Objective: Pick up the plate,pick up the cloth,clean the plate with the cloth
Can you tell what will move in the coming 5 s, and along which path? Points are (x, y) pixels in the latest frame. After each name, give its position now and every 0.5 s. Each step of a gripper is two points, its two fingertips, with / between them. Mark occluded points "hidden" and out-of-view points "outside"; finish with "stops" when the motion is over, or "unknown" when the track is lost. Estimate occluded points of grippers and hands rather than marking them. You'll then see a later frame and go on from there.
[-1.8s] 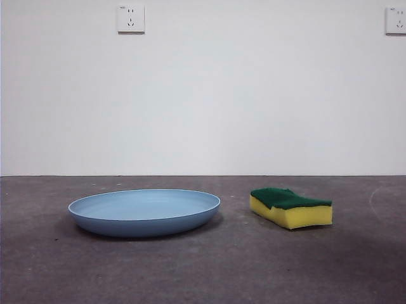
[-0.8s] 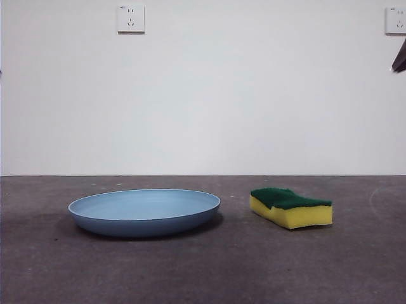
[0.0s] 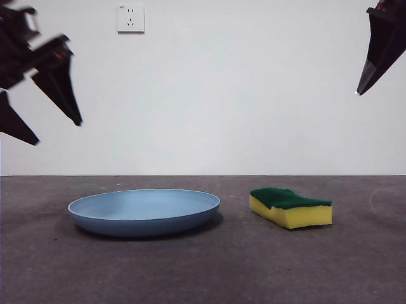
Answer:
blue plate: (145, 213) (145, 213) (145, 213) (150, 213) (152, 183) (144, 156) (142, 151) (145, 149) (174, 129) (207, 107) (207, 113)
yellow and green sponge: (291, 208) (291, 208) (291, 208) (291, 208) (291, 208) (291, 208) (291, 208) (280, 169) (234, 131) (183, 96) (215, 102)
left gripper: (37, 143)/(80, 124) (66, 195)/(107, 182) (74, 211)/(110, 201) (89, 210)/(104, 210) (97, 174)/(101, 173) (91, 143)/(95, 142) (89, 138)/(93, 136) (92, 135)/(96, 134) (117, 124)/(121, 122) (147, 110)/(150, 108) (144, 110)/(147, 108)
right gripper: (358, 94)/(405, 122) (359, 96)/(405, 123) (359, 96)/(405, 123) (351, 86)/(400, 117) (300, 95)/(349, 118) (271, 167)/(320, 170) (265, 207)/(315, 203) (275, 171)/(292, 167) (233, 133)/(241, 129) (181, 98)/(188, 94) (215, 106)/(222, 102)

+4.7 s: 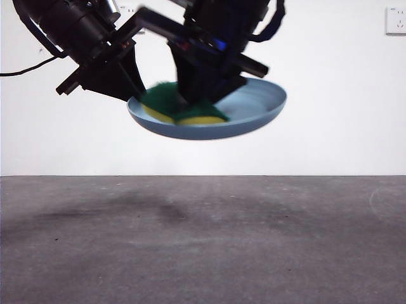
blue plate: (207, 109) (207, 115) (221, 85) (200, 115) (161, 149) (136, 185) (131, 208) stops
yellow and green sponge: (182, 106) (233, 100) (173, 82) (235, 104) (194, 78) (238, 16) (270, 2) (278, 102) (292, 173) (299, 206) (298, 206)
left gripper: (145, 108)/(148, 105) (143, 112)/(146, 109) (150, 95)/(154, 93) (135, 115)/(138, 113) (104, 134)/(108, 132) (84, 169)/(88, 168) (55, 200)/(85, 200) (79, 131)/(120, 125) (79, 92)/(122, 80) (77, 73)/(111, 64) (84, 60)/(97, 58)
right gripper: (188, 106)/(196, 103) (229, 105)/(236, 102) (164, 87)/(173, 84) (232, 109)/(240, 105) (191, 82)/(199, 79) (231, 13)/(239, 11) (261, 0)/(270, 0) (273, 104)/(281, 101) (267, 178)/(300, 172) (270, 165)/(307, 161) (295, 78)/(309, 78)

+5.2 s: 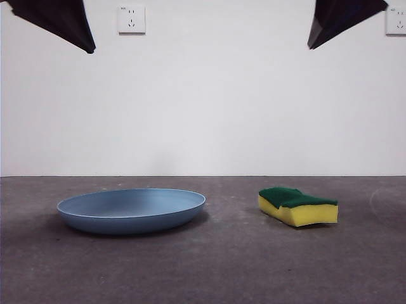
left gripper: (90, 53)/(93, 51) (57, 85)/(61, 82) (23, 25)/(27, 23) outside outside outside outside outside outside outside outside
right gripper: (309, 47)/(312, 48) (335, 90)/(338, 92) (334, 89)/(338, 91) (334, 89)/(338, 91) (334, 89)/(338, 91) (334, 89)/(338, 91) outside outside outside outside outside

